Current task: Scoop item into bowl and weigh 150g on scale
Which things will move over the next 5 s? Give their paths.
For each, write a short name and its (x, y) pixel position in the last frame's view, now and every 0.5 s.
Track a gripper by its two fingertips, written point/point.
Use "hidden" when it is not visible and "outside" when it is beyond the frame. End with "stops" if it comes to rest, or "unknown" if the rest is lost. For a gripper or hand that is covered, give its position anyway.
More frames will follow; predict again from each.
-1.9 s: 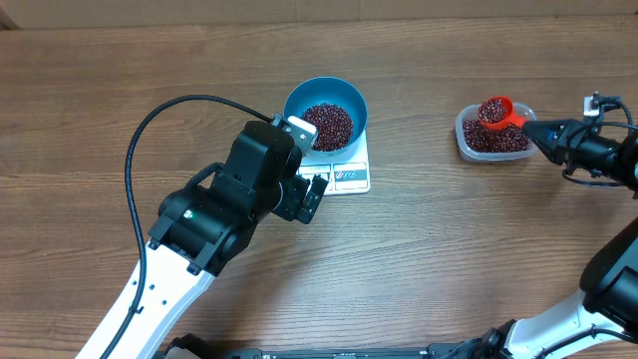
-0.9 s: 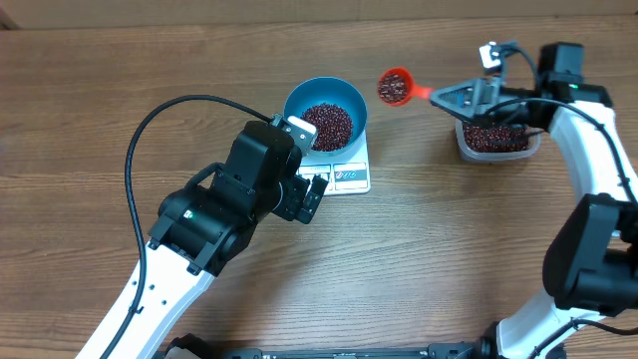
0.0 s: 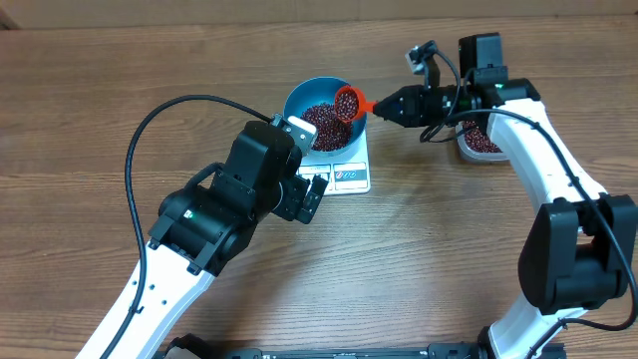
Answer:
orange measuring scoop: (352, 105) (343, 109) (342, 97) (342, 86) (341, 77) hidden hidden hidden (480, 123) (477, 124) (475, 128)
robot's right gripper: (376, 111)/(376, 111) (364, 114)/(364, 114) (352, 114)/(352, 114) (354, 113)/(354, 113) (376, 91)/(376, 91) (472, 96)/(472, 96) (505, 124)/(505, 124) (497, 144)/(497, 144) (485, 146)/(485, 146) (472, 148)/(472, 148) (471, 147)/(471, 147)

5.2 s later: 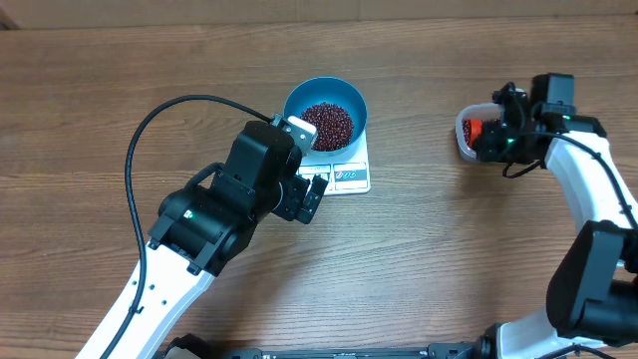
orange measuring scoop: (477, 131) (481, 137) (488, 136) (504, 127) (492, 113) (456, 107) (387, 98) (363, 97) (349, 98) (336, 100) (338, 95)
robot's right gripper: (476, 146)/(476, 146) (487, 148)/(487, 148) (505, 149)/(505, 149) (521, 142)/(521, 142) (516, 133)/(516, 133) (474, 129)/(474, 129) (412, 113)/(412, 113) (377, 107)/(377, 107) (365, 115)/(365, 115) (356, 117)/(356, 117) (361, 115)/(361, 115)

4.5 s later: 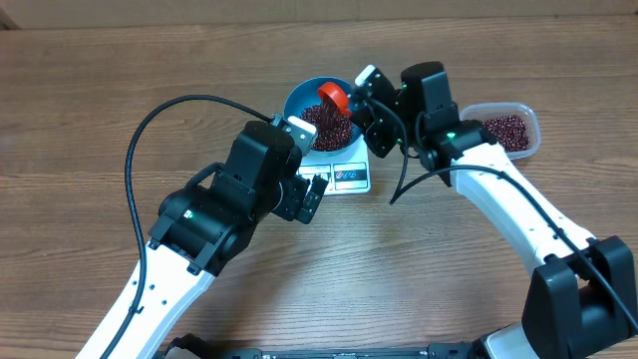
orange measuring scoop: (336, 100) (338, 95) (351, 87) (398, 70) hidden hidden hidden hidden (481, 126) (477, 130) (477, 135)
robot's right gripper: (356, 117)/(356, 117) (361, 115)/(361, 115) (364, 110)/(364, 110) (447, 113)/(447, 113) (506, 135)/(506, 135) (508, 148)/(508, 148) (508, 155)/(508, 155) (487, 155)/(487, 155) (479, 151)/(479, 151) (470, 150)/(470, 150) (478, 152)/(478, 152)

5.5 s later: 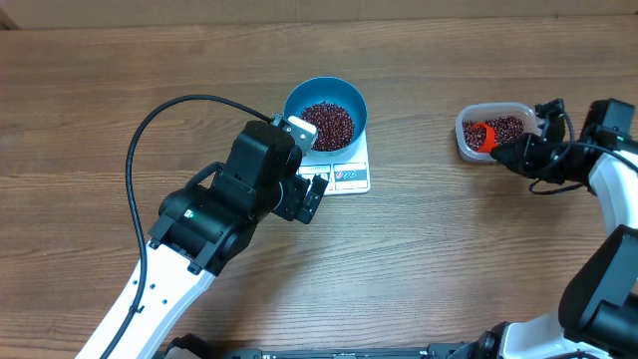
orange measuring scoop: (484, 138) (491, 133) (498, 129) (487, 117) (448, 106) (396, 95) (358, 89) (348, 89) (346, 89) (347, 91) (348, 94)
robot's right gripper: (495, 154)/(495, 154) (517, 153)/(517, 153) (517, 148)/(517, 148) (513, 137)/(513, 137) (474, 128)/(474, 128) (414, 105)/(414, 105) (380, 107)/(380, 107) (373, 105)/(373, 105) (361, 110)/(361, 110) (363, 115)/(363, 115) (365, 114)/(365, 114)

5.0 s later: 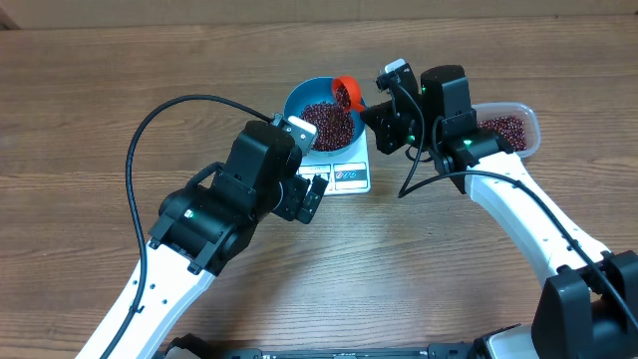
orange measuring scoop: (348, 94) (346, 95) (346, 95) (357, 89) (399, 85) (459, 98) (519, 111) (492, 101) (466, 92) (364, 91) (352, 92)
robot's right gripper: (365, 114)/(365, 114) (364, 115)/(364, 115) (364, 115)/(364, 115) (371, 107)/(371, 107) (436, 89)/(436, 89) (517, 113)/(517, 113) (527, 133)/(527, 133) (521, 137)/(521, 137) (469, 112)/(469, 112) (386, 114)/(386, 114) (372, 114)/(372, 114)

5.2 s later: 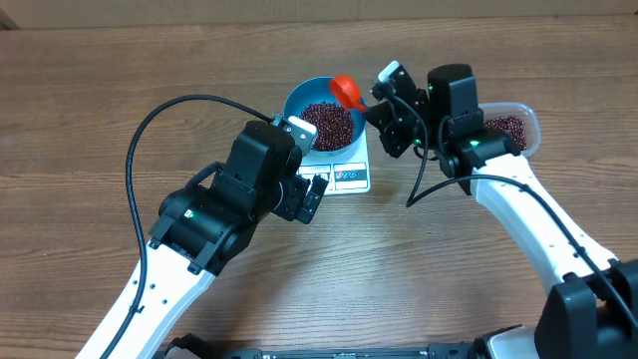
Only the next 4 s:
orange measuring scoop: (347, 93) (346, 96) (349, 86) (347, 97) (344, 106) (341, 110) (336, 114) (319, 125) (323, 115)
robot's right gripper: (368, 114)/(368, 114) (366, 116)/(366, 116) (370, 100)/(370, 100) (364, 111)/(364, 111) (361, 116)/(361, 116) (357, 120)/(357, 120) (348, 125)/(348, 125) (335, 134)/(335, 134) (344, 123)/(344, 123)

